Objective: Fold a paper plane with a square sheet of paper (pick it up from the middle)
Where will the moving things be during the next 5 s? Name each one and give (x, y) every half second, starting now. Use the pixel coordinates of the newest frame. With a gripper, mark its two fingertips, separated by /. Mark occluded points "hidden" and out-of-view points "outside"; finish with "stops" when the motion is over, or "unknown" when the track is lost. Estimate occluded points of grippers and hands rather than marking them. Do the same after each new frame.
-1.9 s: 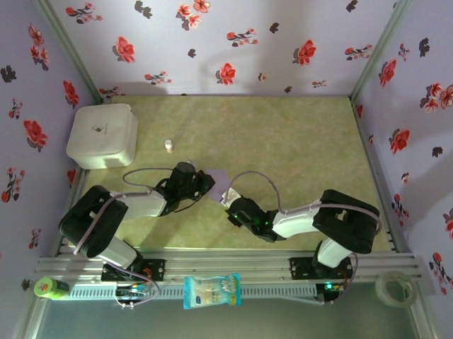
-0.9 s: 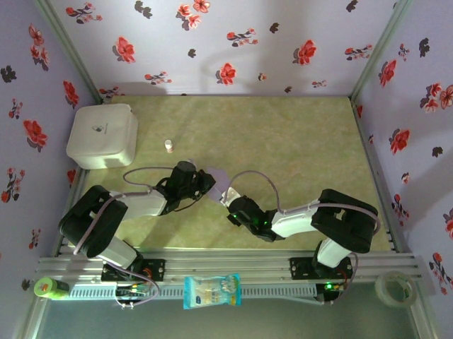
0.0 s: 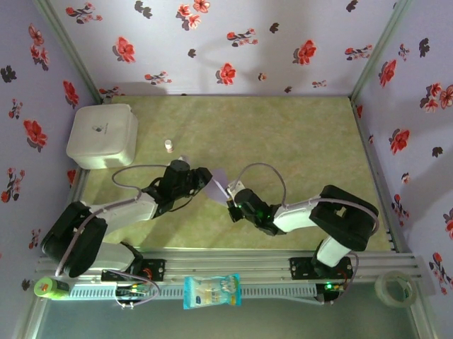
robot's left gripper: (206, 178)/(211, 174) (205, 180)/(210, 176) (205, 180)/(209, 176) (209, 182)/(211, 181) (216, 182)/(218, 181) (217, 181)/(218, 181) (218, 182)/(219, 181) stops

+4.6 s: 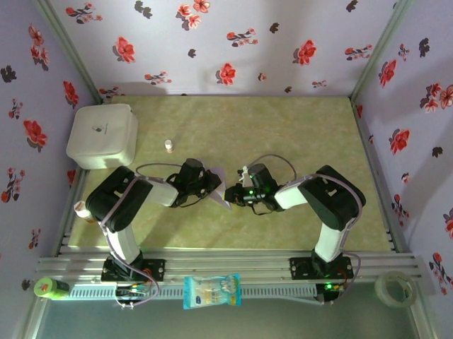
robot's right gripper: (224, 197)/(226, 198) (226, 200)/(229, 201) (229, 203)/(231, 203) (231, 205)/(232, 205) (232, 206)/(233, 206) (233, 207)/(234, 207) (235, 207)/(239, 208) (224, 201)/(224, 201) (225, 202)/(225, 202) (227, 204)/(228, 204) (231, 206)/(231, 206)

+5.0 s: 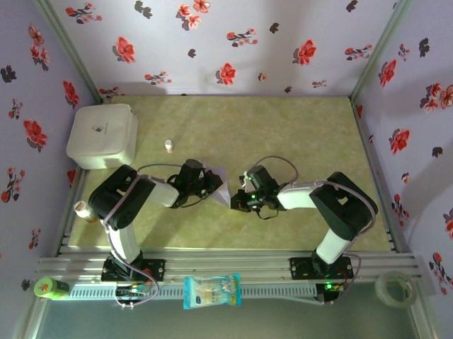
robot's left gripper: (222, 182)/(222, 182) (221, 182)/(221, 181) (221, 181)/(221, 181) (221, 181)/(221, 181) (221, 181)/(222, 181) (222, 182)/(223, 181) (224, 186)/(225, 186) (221, 184)/(221, 184) (215, 178)/(216, 177) (205, 167)/(206, 167) (203, 157)/(204, 156)
robot's right gripper: (231, 206)/(231, 206) (239, 213)/(239, 213) (223, 192)/(224, 192) (220, 193)/(221, 193) (225, 195)/(226, 195) stops

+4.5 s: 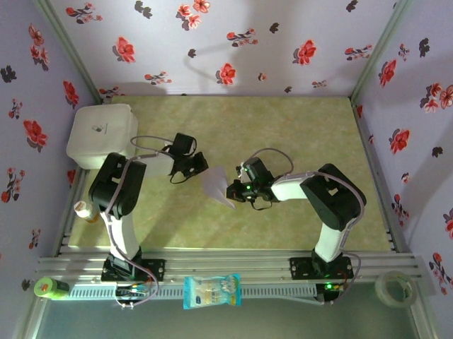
robot's left gripper: (205, 167)/(206, 167) (203, 157)/(204, 156) (220, 177)/(221, 177) (219, 182)/(220, 182) stops
robot's right gripper: (227, 196)/(228, 196) (228, 197)/(228, 197) (228, 197)/(228, 197) (228, 196)/(228, 196) (224, 194)/(224, 194) (231, 200)/(232, 201) (231, 203)/(232, 204) (239, 213)/(240, 213) (232, 198)/(232, 198) stops

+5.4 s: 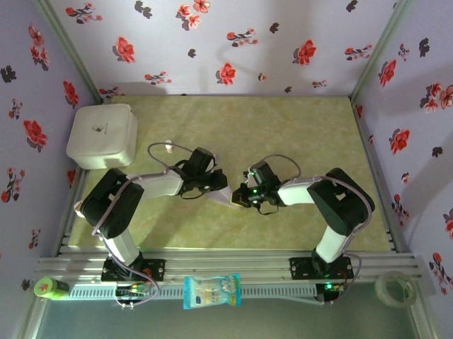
robot's left gripper: (226, 184)/(226, 183) (228, 193)/(229, 193) (222, 187)/(223, 187) (209, 176)/(209, 176) (201, 172)/(203, 171) (204, 169)/(206, 168) (203, 175)/(205, 174) (206, 173)/(208, 172) (223, 187)/(225, 186) stops
robot's right gripper: (233, 201)/(233, 201) (233, 201)/(233, 201) (232, 201)/(232, 201) (232, 201)/(232, 201) (232, 201)/(232, 201) (233, 202)/(233, 202) (233, 202)/(233, 202) (233, 202)/(233, 202) (233, 202)/(233, 202) (238, 207)/(238, 207) (243, 208)/(246, 209)

